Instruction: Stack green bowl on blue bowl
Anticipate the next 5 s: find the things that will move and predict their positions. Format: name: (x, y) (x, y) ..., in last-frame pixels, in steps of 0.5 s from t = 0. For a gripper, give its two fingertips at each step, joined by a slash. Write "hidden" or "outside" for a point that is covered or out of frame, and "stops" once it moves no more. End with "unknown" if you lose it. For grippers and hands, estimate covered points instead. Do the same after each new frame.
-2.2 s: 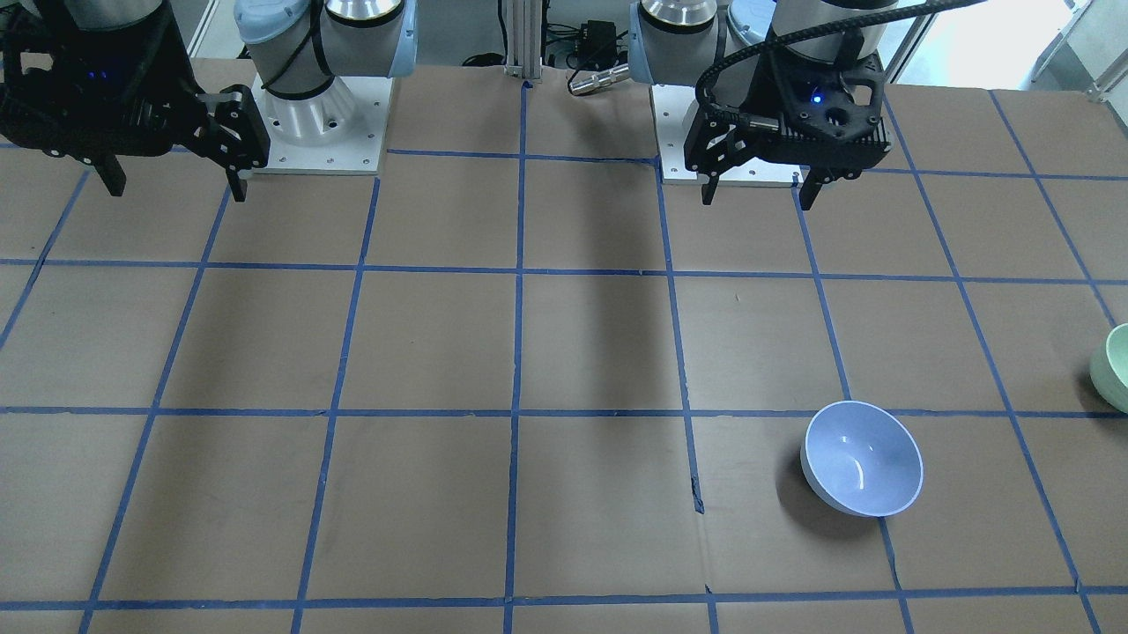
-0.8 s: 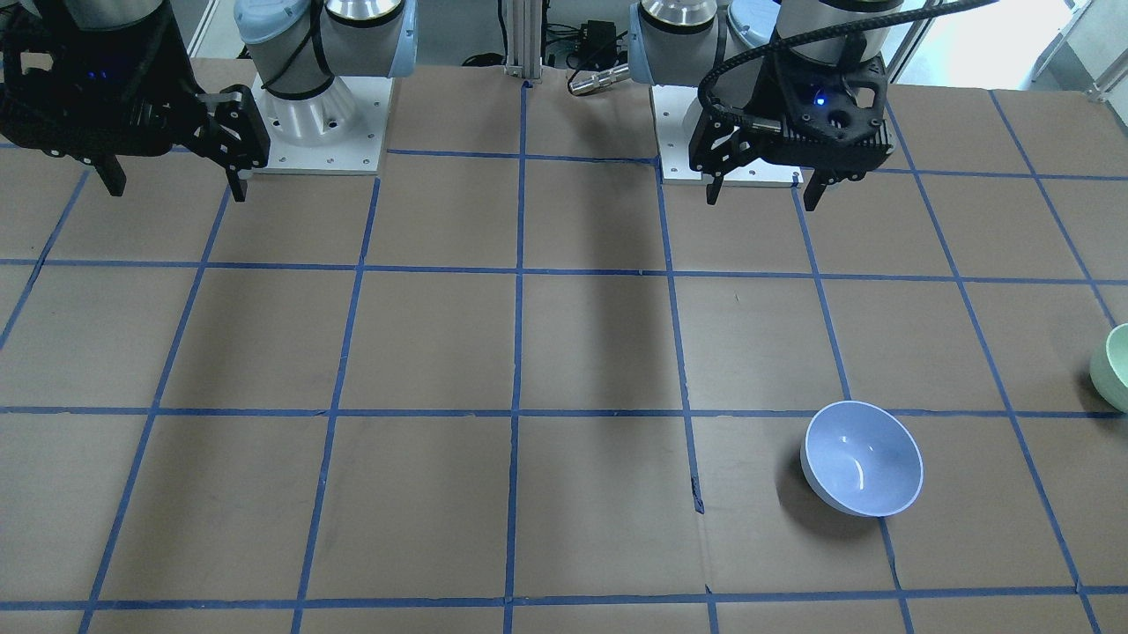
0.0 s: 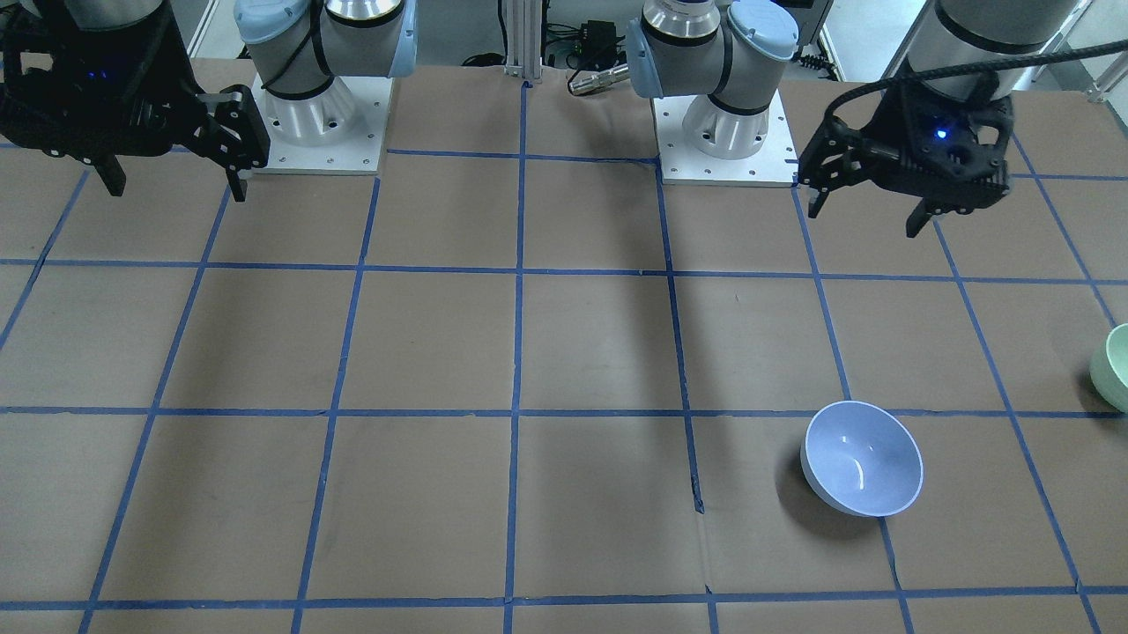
robot's left gripper: (896, 230)/(807, 213) (984, 242)/(902, 218) (1068, 243)/(995, 210) (1120, 275)/(1056, 235) outside/(1089, 248) outside/(1115, 266) outside/(1119, 290) outside/(1105, 303) stops

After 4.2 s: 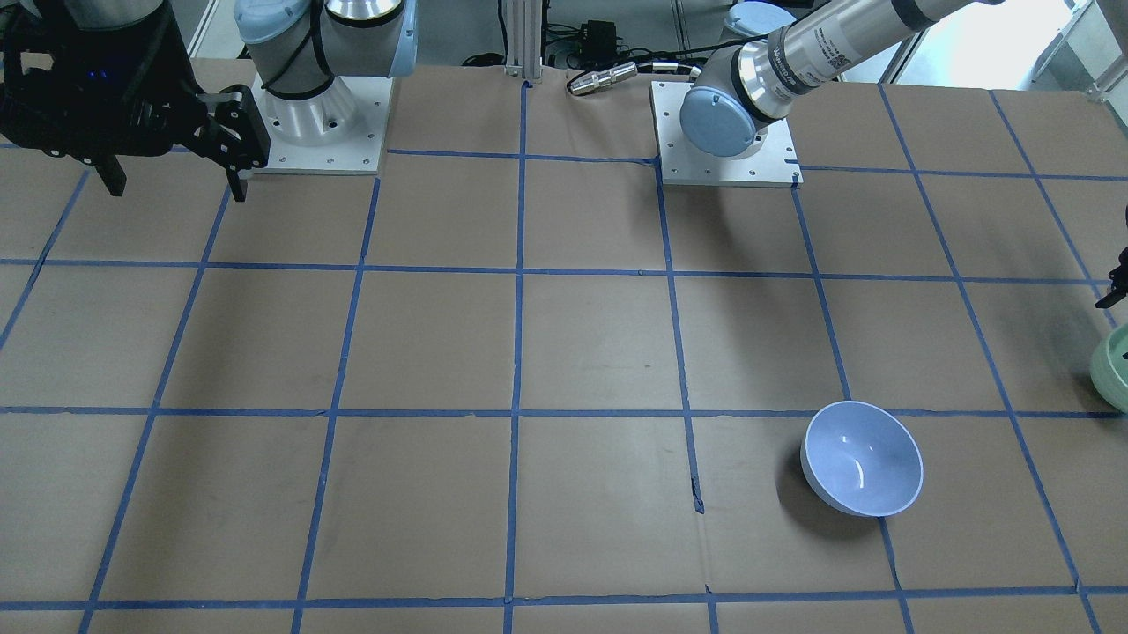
green bowl: (1126, 370) (1126, 370) (1126, 370) (1126, 370) (1125, 370) (1126, 369) (1126, 367) (1126, 373) (1125, 397) (1052, 411) (969, 425)
robot's left gripper: outside/(1102, 308) outside/(1103, 309) (1125, 353)/(1103, 313) (1119, 342)/(1112, 330) (1118, 337)/(1117, 334) (1123, 335)/(1122, 333) outside/(1126, 331) outside outside (1040, 393)/(1039, 390) (894, 391)/(892, 388)

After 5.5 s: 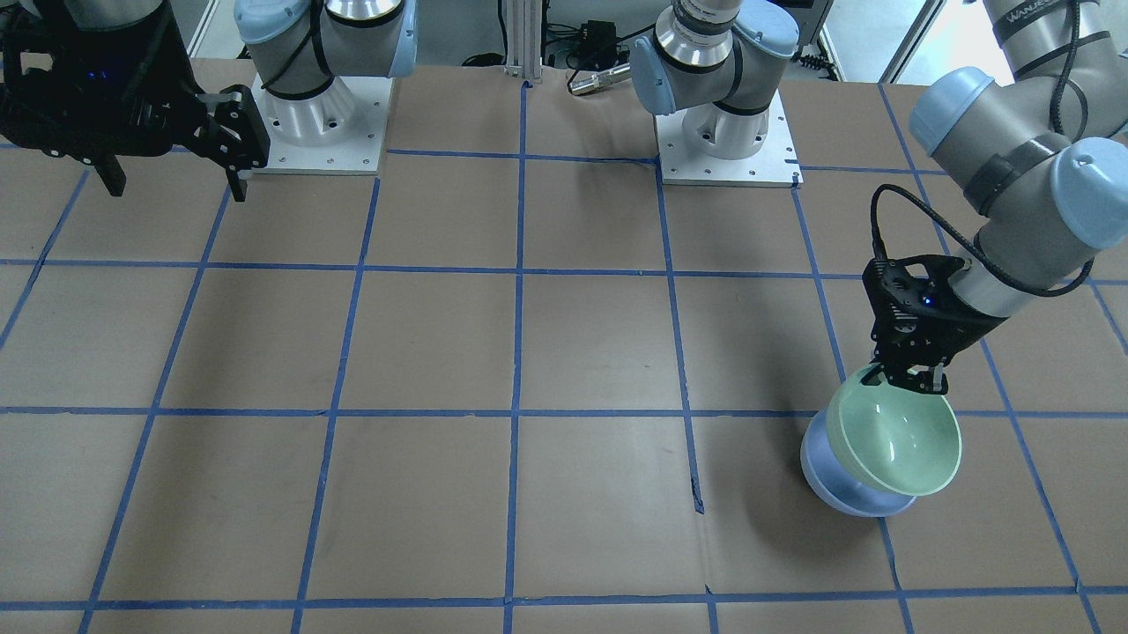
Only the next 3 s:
green bowl: (894, 437) (879, 444) (870, 451) stops
robot's left gripper: (867, 380)/(866, 377) (870, 387)/(868, 384) (868, 395)/(861, 377) (889, 399)/(857, 337) (873, 363)/(816, 299) (824, 319)/(745, 279) (791, 265)/(705, 248)

